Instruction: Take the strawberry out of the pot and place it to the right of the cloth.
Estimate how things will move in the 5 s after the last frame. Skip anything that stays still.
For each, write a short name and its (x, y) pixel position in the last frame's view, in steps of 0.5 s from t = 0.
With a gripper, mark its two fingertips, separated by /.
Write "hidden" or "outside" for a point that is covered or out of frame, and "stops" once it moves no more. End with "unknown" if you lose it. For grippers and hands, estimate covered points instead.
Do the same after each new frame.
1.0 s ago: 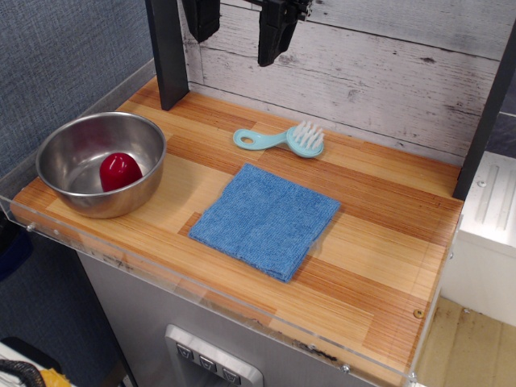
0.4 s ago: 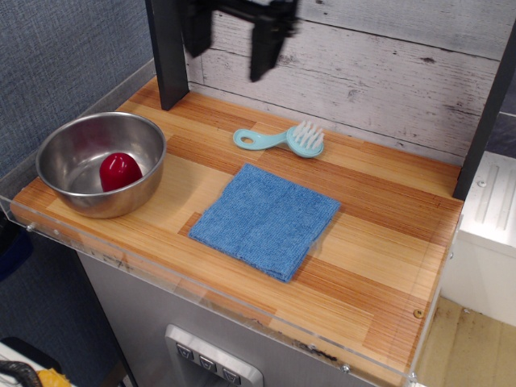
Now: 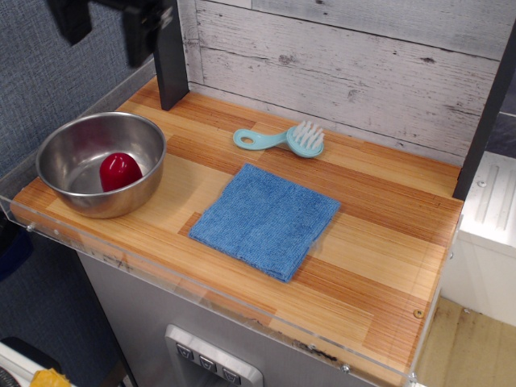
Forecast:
red toy strawberry: (120, 173) (120, 173) (120, 173) (115, 175) (107, 177) (96, 164) (81, 86) (127, 73) (193, 94) (288, 175) (320, 252)
black robot gripper: (74, 42)/(136, 65) (80, 89)/(138, 110) (86, 135)/(140, 154) (87, 163)/(137, 178) (85, 177)/(129, 189) (71, 166)/(117, 176) (51, 88)/(102, 97) (94, 73)/(149, 86) (159, 94)/(218, 115) (254, 165)/(313, 197) (290, 239)/(342, 275)

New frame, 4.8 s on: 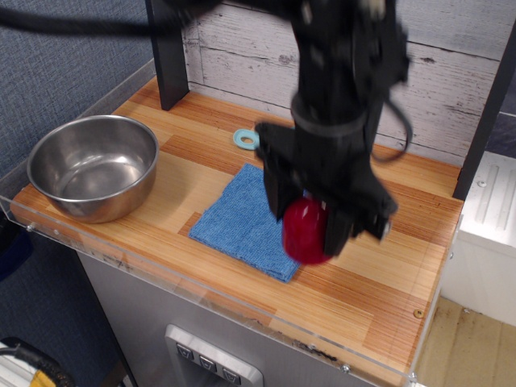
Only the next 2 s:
red toy strawberry: (310, 231) (335, 275) (357, 281) (357, 276) (357, 276)
black robot gripper: (277, 219)/(331, 255) (305, 263)/(356, 301) (318, 283)/(373, 324) (296, 269)/(356, 311) (289, 213)/(357, 247)

